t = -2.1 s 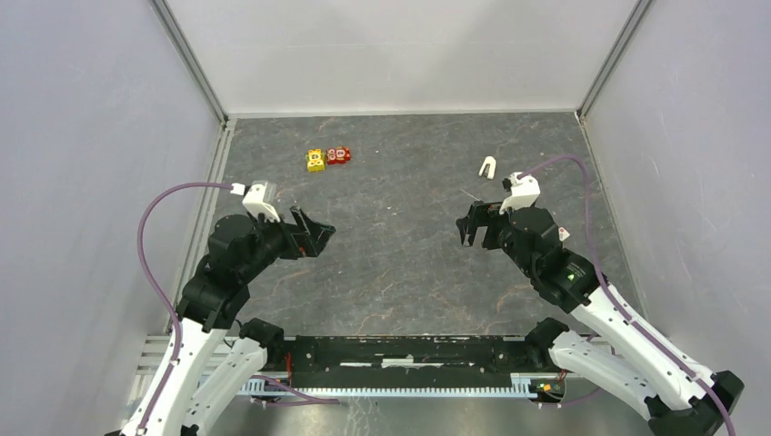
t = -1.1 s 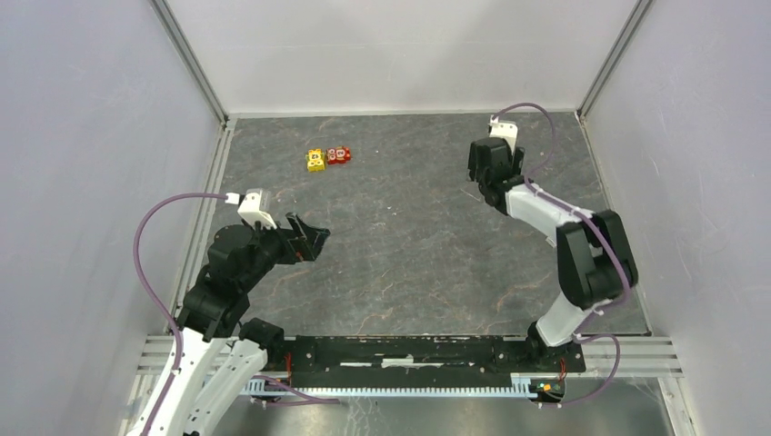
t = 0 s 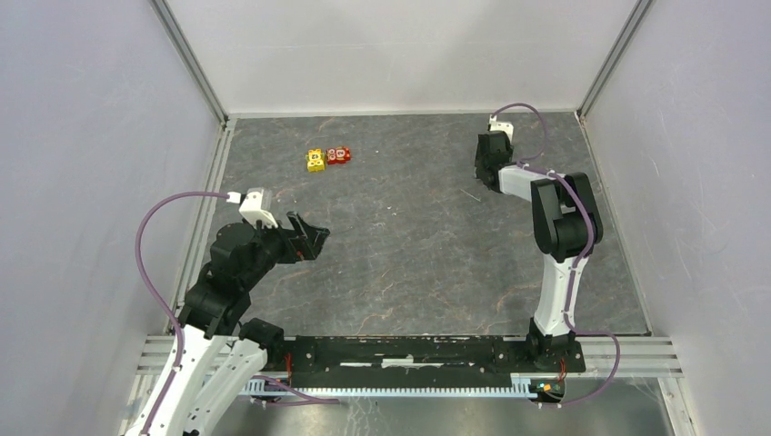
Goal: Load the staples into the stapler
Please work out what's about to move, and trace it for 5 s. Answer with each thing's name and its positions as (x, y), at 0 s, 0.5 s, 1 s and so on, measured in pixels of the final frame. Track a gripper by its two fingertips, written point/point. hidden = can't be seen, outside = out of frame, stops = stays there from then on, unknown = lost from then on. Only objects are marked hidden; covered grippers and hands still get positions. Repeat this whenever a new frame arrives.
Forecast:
white stapler: hidden hidden (426, 216) (395, 243) (379, 245) (376, 246) (376, 246) (377, 248) (378, 253) stops
robot's left gripper: (296, 231)/(326, 229) (300, 238)/(329, 234) (321, 238)/(344, 232) (342, 238)/(358, 227) (357, 244)/(370, 232) (364, 243)/(371, 236) (369, 241)/(372, 237) (367, 238)/(371, 238) (372, 240)/(373, 244) (373, 244)/(374, 249) (373, 247)/(374, 252)
robot's right gripper: (484, 170)/(499, 172) (482, 188)/(492, 188) (429, 223)/(438, 219) (396, 251)/(405, 245) (377, 255)/(387, 248) (373, 254)/(383, 247) (371, 256)/(389, 243) (397, 238)/(410, 225) (384, 267)/(388, 253) (382, 267)/(384, 258) (382, 265)/(383, 259)

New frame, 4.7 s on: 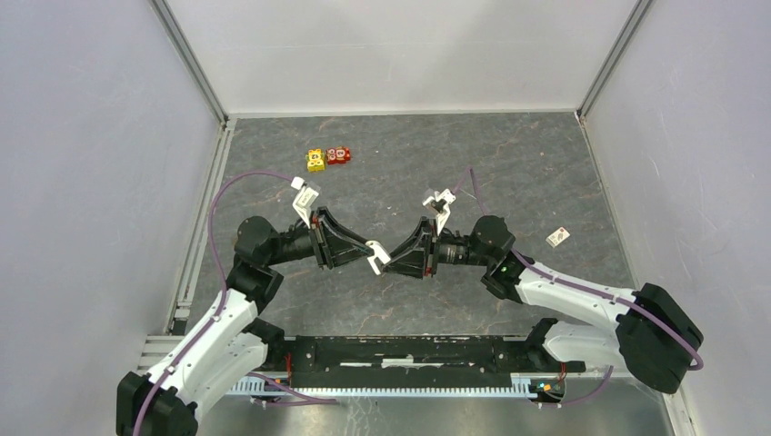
white stapler: (377, 257) (377, 259) (390, 239) (384, 230) (379, 225) (378, 225) (381, 223) (377, 229) (378, 243) (387, 258) (393, 249)
robot's left gripper: (373, 245)/(373, 250) (373, 247)/(374, 253) (363, 234)/(373, 245) (360, 233)/(376, 246) (366, 235)/(383, 246) (369, 235)/(379, 241) (370, 232)/(381, 238) (353, 226)/(363, 233) (346, 223)/(358, 233) (339, 217)/(358, 240) (368, 235)/(383, 262)
robot's right gripper: (382, 266)/(383, 261) (383, 266)/(384, 262) (394, 247)/(397, 244) (389, 233)/(392, 233) (381, 236)/(385, 235) (381, 235)/(385, 234) (381, 234)/(385, 234) (385, 244)/(388, 243) (388, 263)/(391, 260) (394, 271)/(398, 269) (395, 254)/(399, 253)

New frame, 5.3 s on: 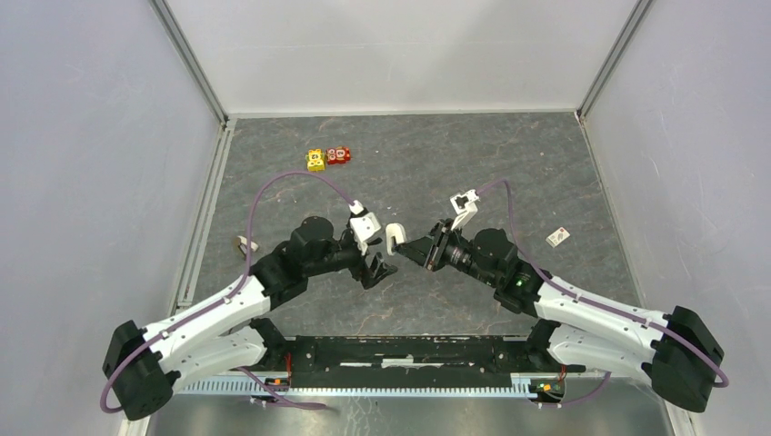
white stapler: (395, 238) (395, 238) (393, 242) (392, 260) (394, 268) (398, 264) (399, 262) (399, 262) (398, 252) (394, 230) (391, 216)
robot's left gripper: (382, 240)/(396, 267) (382, 227)/(399, 251) (367, 227)/(384, 249) (361, 233)/(373, 256) (364, 232)/(373, 255) (359, 234)/(371, 263) (368, 237)/(382, 268) (379, 239)/(390, 265) (383, 247)/(387, 256) (380, 233)/(386, 238) (383, 225)/(390, 227)
robot's right gripper: (397, 246)/(400, 245) (397, 248)/(400, 247) (398, 256)/(401, 255) (400, 277)/(402, 275) (400, 292)/(403, 290) (408, 281)/(411, 279) (406, 278)/(410, 277) (406, 280)/(409, 278) (402, 269)/(405, 268) (399, 243)/(414, 234) (395, 220)/(411, 214)

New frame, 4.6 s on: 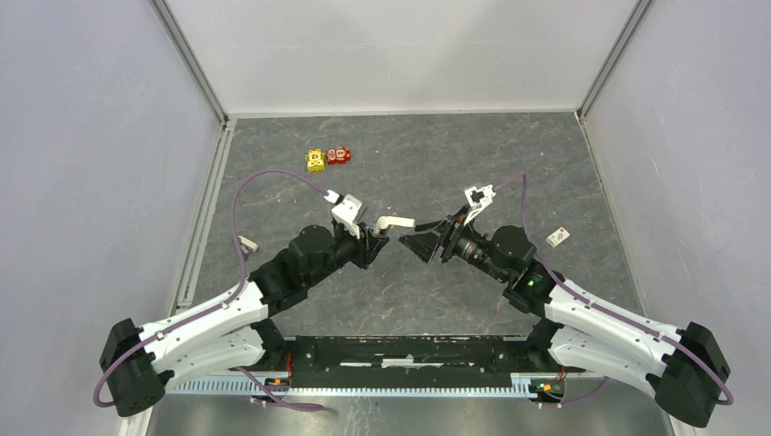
white stapler: (393, 225) (391, 213) (390, 209) (403, 206) (443, 199) (473, 196) stops
robot's left gripper: (381, 232)/(387, 236) (383, 224)/(390, 226) (382, 223)/(389, 225) (364, 218)/(393, 224) (340, 226)/(372, 230) (310, 233)/(346, 234) (302, 239)/(338, 238) (277, 235)/(312, 226) (236, 252)/(260, 225) (232, 258)/(249, 231) (236, 256)/(247, 237)
robot's right gripper: (400, 236)/(415, 227) (391, 218)/(408, 212) (378, 210)/(388, 207) (387, 203)/(393, 201) (442, 192)/(451, 191) (473, 196)/(481, 196) (470, 199)/(487, 199) (467, 201)/(496, 201) (452, 209)/(481, 206) (442, 210)/(469, 202) (440, 212)/(466, 204)

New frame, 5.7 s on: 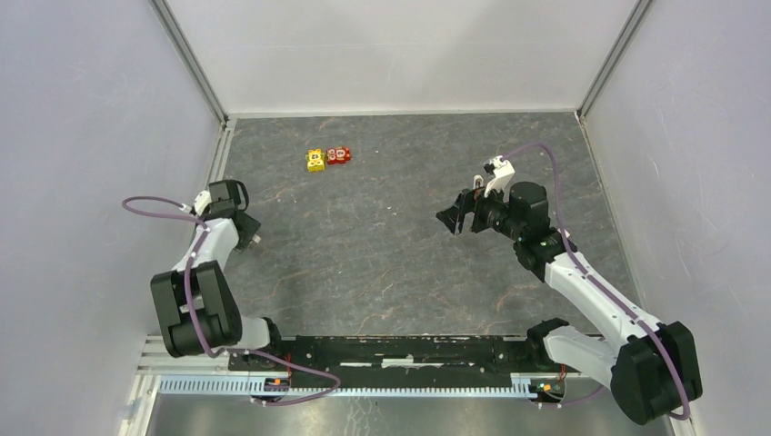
beige and brown stapler: (249, 238) (282, 223) (342, 223) (361, 229) (362, 225) (367, 220) (407, 205) (403, 218) (398, 232) stops
robot's left gripper: (242, 244)/(250, 233) (276, 226)/(283, 217) (338, 228)/(345, 223) (358, 232)/(365, 228) (359, 231)/(366, 225) (353, 235)/(368, 224) (351, 231)/(372, 235) (381, 229)/(392, 245) (386, 231)/(392, 247) (390, 232)/(393, 243) (392, 235)/(393, 240)
robot's right gripper: (438, 213)/(463, 204) (429, 228)/(450, 221) (389, 243)/(406, 232) (362, 247)/(381, 236) (356, 237)/(374, 229) (368, 230)/(372, 228) (407, 217)/(411, 213) (403, 247)/(404, 241) (402, 248)/(402, 242) stops

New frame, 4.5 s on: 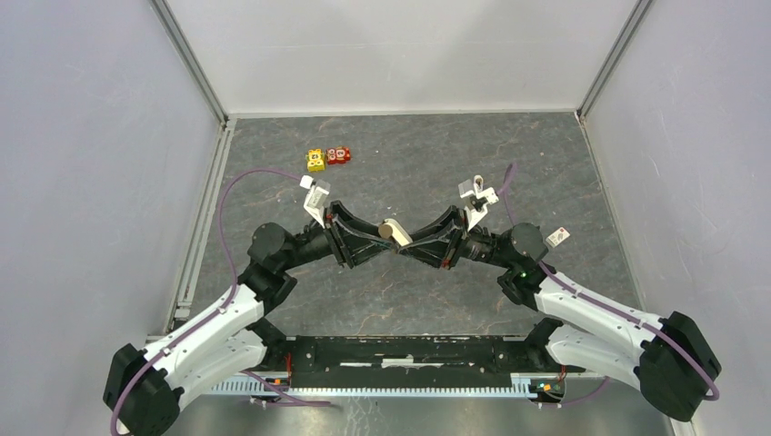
beige and brown stapler: (394, 234) (393, 233) (393, 232) (390, 239) (390, 241) (390, 243) (393, 235) (394, 225) (392, 220) (390, 218) (411, 202)
robot's left gripper: (391, 232)/(393, 242) (392, 235)/(393, 240) (390, 236)/(391, 241) (380, 243)/(383, 249) (378, 245)/(381, 252) (381, 256)/(383, 264) (383, 249)/(387, 256) (388, 232)/(391, 238) (388, 231)/(391, 237) (384, 234)/(387, 240) (350, 226)/(371, 247)
robot's right gripper: (399, 246)/(399, 241) (398, 247)/(399, 238) (399, 245)/(400, 239) (401, 246)/(401, 246) (404, 243)/(404, 242) (405, 234)/(405, 233) (401, 242)/(403, 227) (406, 236)/(408, 217) (388, 232)/(389, 219) (380, 227)/(380, 221) (401, 199)/(406, 196)

